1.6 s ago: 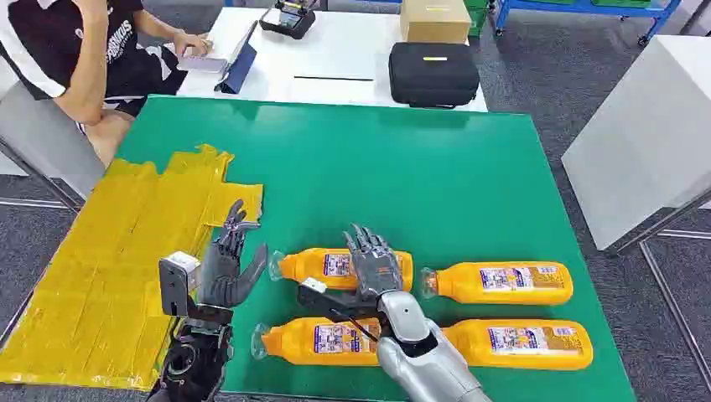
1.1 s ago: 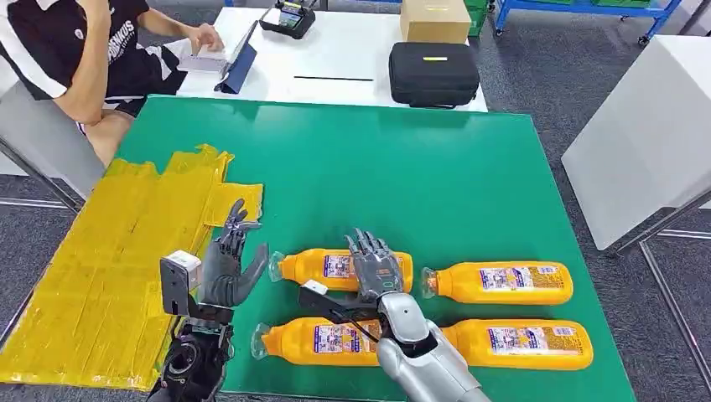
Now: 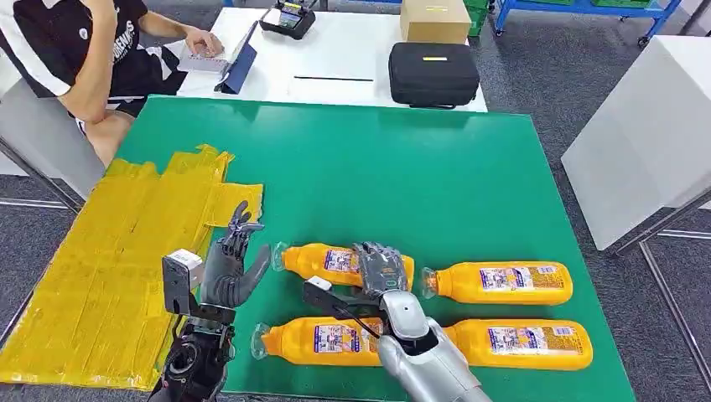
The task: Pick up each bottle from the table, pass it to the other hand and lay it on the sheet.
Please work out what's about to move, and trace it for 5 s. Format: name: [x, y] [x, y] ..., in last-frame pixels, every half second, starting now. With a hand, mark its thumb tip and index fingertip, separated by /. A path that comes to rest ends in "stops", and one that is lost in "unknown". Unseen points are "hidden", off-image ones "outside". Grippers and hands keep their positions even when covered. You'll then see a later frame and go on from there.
orange juice bottle: [345, 265] [338, 251] [330, 236] [321, 225] [309, 229] [312, 232] [341, 232] [365, 232] [369, 230] stops
left robot hand: [268, 247]/[263, 227] [273, 252]/[274, 232] [278, 258]/[284, 238] [284, 262]/[289, 242] [288, 255]/[274, 240] [281, 249]/[270, 238] [250, 235]/[236, 232] [223, 223]/[208, 228] [218, 221]/[204, 222] [230, 223]/[201, 197] [236, 220]/[195, 185]
right robot hand: [355, 289]/[355, 245] [347, 278]/[352, 233] [339, 267]/[349, 221] [328, 260]/[343, 212] [316, 265]/[333, 215] [323, 270]/[339, 220] [344, 269]/[367, 220] [360, 267]/[391, 220] [362, 266]/[394, 219] [361, 264]/[393, 216] [360, 261]/[391, 213]

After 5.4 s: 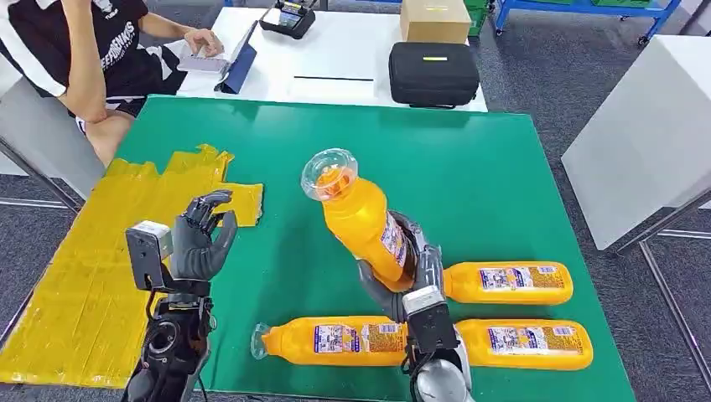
orange juice bottle: [366, 225] [364, 224] [364, 223] [341, 213] [296, 201] [257, 218] [241, 227] [241, 229] [240, 228] [240, 228] [217, 216]
left robot hand: [231, 213]/[231, 194] [249, 224]/[218, 178] [264, 237]/[226, 174] [281, 259]/[257, 182] [290, 264]/[265, 184] [281, 247]/[257, 168] [277, 244]/[257, 167] [276, 247]/[259, 178] [275, 245]/[259, 191] [274, 243]/[260, 205] [254, 228]/[226, 200]
right robot hand: [360, 261]/[391, 213] [359, 260]/[389, 212] [359, 259]/[389, 211] [341, 251]/[366, 200] [306, 243]/[324, 189] [274, 262]/[286, 202] [261, 274]/[271, 213] [261, 277]/[272, 218] [260, 277]/[272, 219] [259, 277]/[271, 221] [272, 281]/[302, 210]

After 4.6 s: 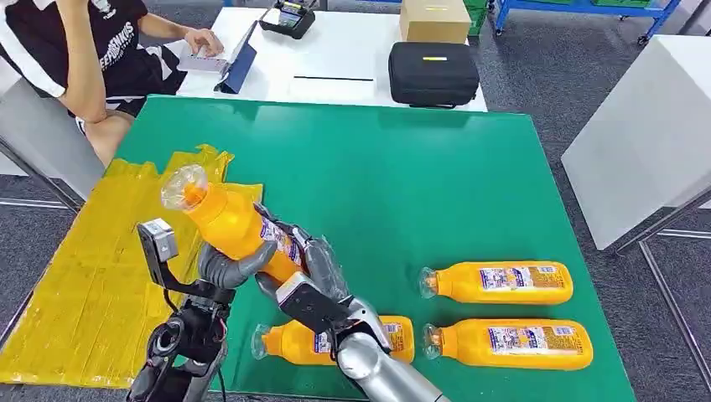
orange juice bottle: [240, 228] [211, 213] [182, 198] [184, 197] [192, 200] [188, 207] [173, 219] [188, 219] [204, 220] [210, 225] [205, 236]
left robot hand: [273, 242]/[260, 208] [249, 224]/[218, 198] [225, 206]/[175, 188] [219, 210]/[186, 185] [218, 219]/[211, 182] [209, 228]/[216, 186] [193, 237]/[198, 196] [204, 240]/[202, 195] [216, 244]/[207, 194] [220, 220]/[195, 151] [208, 218]/[181, 134]
right robot hand: [259, 276]/[271, 221] [276, 282]/[310, 208] [292, 288]/[349, 195] [301, 285]/[367, 186] [309, 280]/[380, 178] [311, 279]/[384, 175] [307, 284]/[375, 179] [309, 282]/[373, 180] [311, 279]/[371, 181] [305, 306]/[335, 217] [312, 340]/[315, 258]
human hand on the left: outside outside outside outside outside outside outside outside outside [109, 7]/[113, 19] [155, 131]/[155, 157]

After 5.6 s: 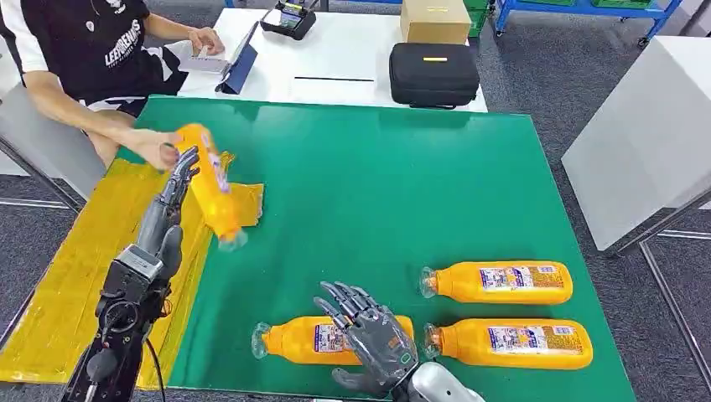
orange juice bottle: [208, 183] [232, 90] stops
orange juice bottle: [336, 341] [336, 341] [336, 341] [336, 339] [337, 335] [350, 306] [379, 242] [398, 212] [380, 213] [327, 225] [290, 241]
left robot hand: [178, 229]/[196, 149] [183, 242]/[178, 145] [202, 243]/[166, 143] [213, 240]/[161, 143] [212, 238]/[160, 141] [224, 243]/[178, 148] [254, 255]/[226, 168] [273, 266]/[263, 182] [289, 275]/[289, 188] [297, 277]/[292, 192] [298, 275]/[299, 188]
right robot hand: [334, 374]/[314, 300] [354, 372]/[336, 302] [361, 373]/[343, 305] [367, 371]/[350, 308] [369, 364]/[355, 307] [374, 341]/[372, 286] [383, 285]/[410, 234] [389, 261]/[433, 212] [374, 261]/[418, 209] [336, 273]/[367, 214] [307, 289]/[331, 226]
human hand on the left: [181, 137]/[184, 159] [226, 110]/[241, 128] [203, 77]/[214, 89] [191, 55]/[199, 64] [197, 60]/[208, 68] [197, 60]/[208, 67] [196, 60]/[206, 67] [197, 60]/[207, 67] [197, 61]/[209, 72] [198, 62]/[211, 74] [200, 63]/[213, 76]

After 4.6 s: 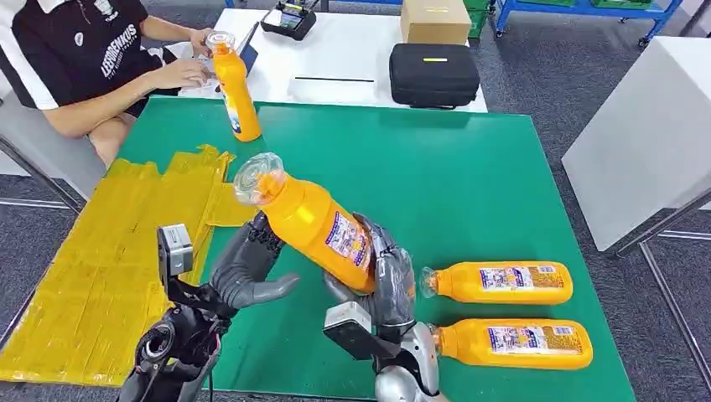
orange juice bottle: [315, 228] [283, 244] [276, 249] [274, 249] [273, 247] [230, 243] [202, 223] [209, 209] [221, 212] [208, 222] [184, 232]
left robot hand: [298, 278]/[291, 193] [298, 274]/[301, 187] [297, 271]/[300, 187] [295, 267]/[295, 208] [295, 266]/[295, 213] [254, 254]/[247, 213] [231, 234]/[210, 192] [236, 229]/[223, 179] [243, 236]/[244, 185] [231, 245]/[233, 195] [212, 252]/[211, 202]
right robot hand: [328, 275]/[355, 215] [302, 292]/[324, 229] [297, 295]/[315, 232] [296, 297]/[312, 234] [295, 297]/[313, 233] [296, 288]/[338, 207] [331, 274]/[396, 194] [358, 266]/[432, 189] stops

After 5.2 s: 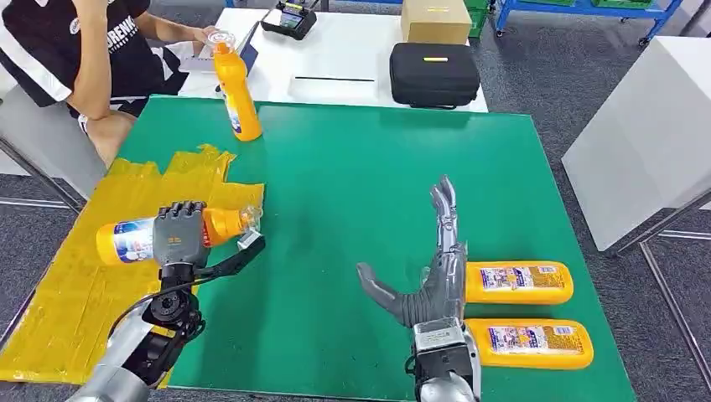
orange juice bottle: [174, 235] [201, 213] [228, 172] [235, 148] [203, 131] [195, 99] [195, 92] stops
left robot hand: [204, 255]/[202, 205] [212, 247]/[206, 187] [232, 249]/[217, 185] [259, 247]/[226, 167] [257, 252]/[227, 166] [255, 263]/[229, 175] [254, 265]/[229, 176] [253, 264]/[229, 175] [254, 262]/[229, 173] stops
right robot hand: [359, 265]/[433, 189] [356, 268]/[429, 190] [360, 271]/[427, 194] [384, 277]/[425, 202] [402, 287]/[416, 213] [468, 291]/[464, 222] [485, 293]/[480, 224] [488, 295]/[484, 226] [490, 302]/[480, 233] [493, 308]/[482, 243] [497, 308]/[489, 248]
human hand on the left: outside outside outside [211, 110]/[207, 137] [182, 102]/[184, 139] [183, 106]/[205, 126] [184, 106]/[205, 125] [182, 106]/[198, 128] stops

